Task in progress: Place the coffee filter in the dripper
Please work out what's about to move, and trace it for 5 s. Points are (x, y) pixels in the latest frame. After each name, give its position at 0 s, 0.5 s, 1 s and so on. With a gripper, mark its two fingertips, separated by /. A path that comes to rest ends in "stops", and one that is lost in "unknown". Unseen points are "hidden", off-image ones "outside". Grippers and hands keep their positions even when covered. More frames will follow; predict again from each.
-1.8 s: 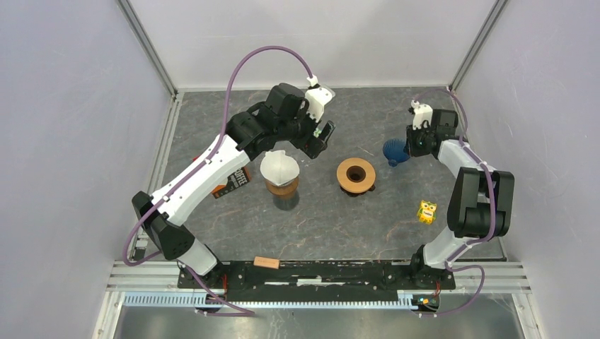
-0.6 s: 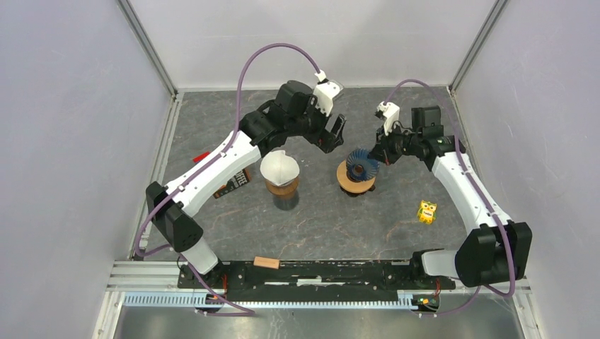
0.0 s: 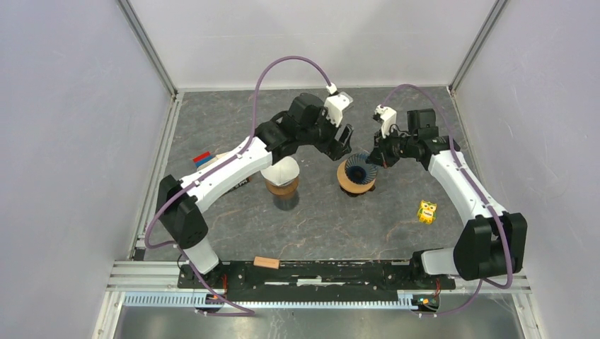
robot's left gripper: (334, 135)/(351, 150) (339, 149)/(347, 157) (339, 159)/(348, 164) (345, 164)/(345, 164) stops

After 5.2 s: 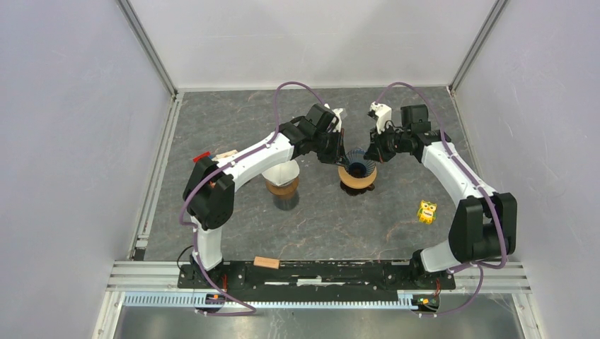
robot's left gripper: (348, 166)/(348, 166) (348, 166)/(348, 166) (349, 167)/(349, 167) (348, 167)/(348, 167) (348, 166)/(348, 166) (348, 165)/(349, 166) (349, 169)/(354, 170) (347, 169)/(359, 172) (345, 157)/(358, 159) (348, 161)/(353, 161) (351, 162)/(351, 162)
robot's right gripper: (365, 156)/(365, 156) (365, 156)/(365, 156) (365, 157)/(365, 157) (364, 157)/(364, 157) (364, 156)/(364, 156) (363, 155)/(364, 154) (362, 158)/(365, 155) (361, 155)/(367, 149) (369, 155)/(376, 149) (369, 157)/(372, 154) (368, 155)/(368, 154)

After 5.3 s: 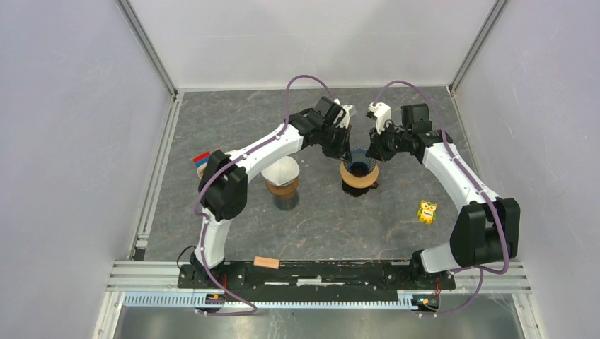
robot's left gripper: (351, 161)/(351, 161) (352, 162)/(352, 162) (352, 163)/(352, 163) (352, 163)/(352, 163) (352, 163)/(352, 163) (353, 162)/(353, 162) (359, 166)/(359, 167) (353, 169)/(361, 173) (352, 165)/(366, 171) (339, 142)/(356, 148) (235, 121)/(256, 130)
robot's right gripper: (368, 154)/(368, 153) (368, 154)/(368, 154) (368, 155)/(368, 155) (367, 155)/(368, 155) (367, 155)/(368, 155) (368, 155)/(368, 154) (368, 165)/(372, 161) (371, 163)/(377, 156) (376, 158)/(384, 151) (374, 157)/(386, 145) (367, 157)/(378, 139)

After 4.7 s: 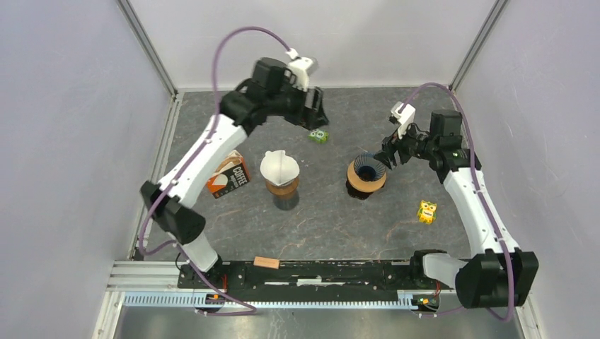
robot's left gripper: (309, 114)/(328, 122) (212, 150)/(228, 156) (218, 164)/(226, 168) (220, 162)/(225, 164) (217, 156)/(225, 160) (220, 162)/(227, 165) (224, 165)/(226, 166) (223, 159)/(223, 159) (220, 159)/(226, 162) (223, 161)/(226, 163) (223, 156)/(223, 156)
robot's right gripper: (374, 155)/(386, 140) (366, 162)/(377, 143) (366, 166)/(377, 148) (366, 167)/(377, 149) stops

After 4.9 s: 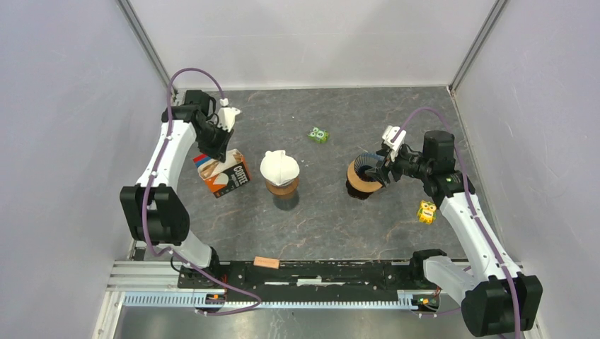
white paper coffee filter: (220, 164) (217, 148) (230, 126) (290, 154) (322, 153) (334, 154) (338, 160) stops
robot's left gripper: (224, 161)/(224, 161) (214, 138)/(214, 138) (226, 118)/(226, 118) (287, 150)/(287, 150) (305, 139)/(308, 144) (310, 144)/(316, 153) (310, 151)/(314, 161) (315, 158)/(317, 169) (316, 160)/(318, 171) (320, 161)/(321, 172) (321, 155)/(323, 163)
robot's right gripper: (366, 171)/(376, 153) (365, 165)/(375, 146) (326, 159)/(331, 130) (306, 167)/(306, 138) (320, 156)/(320, 156) (336, 155)/(336, 155) (336, 163)/(336, 163) stops

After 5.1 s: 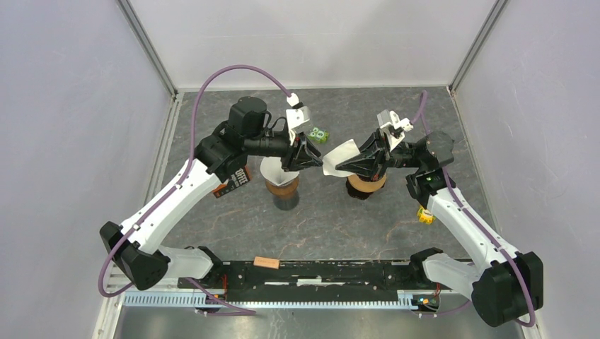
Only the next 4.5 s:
white paper coffee filter: (340, 159) (340, 159) (340, 159) (339, 168) (338, 177) stops
robot's left gripper: (321, 155)/(323, 163) (319, 155)/(321, 162) (319, 159)/(321, 166) (315, 157)/(317, 165) (314, 172)/(314, 184) (318, 173)/(318, 184) (319, 175)/(319, 187) stops
robot's right gripper: (336, 164)/(336, 164) (336, 164)/(336, 164) (336, 164)/(336, 164) (336, 170)/(336, 170) (335, 182)/(335, 182) stops

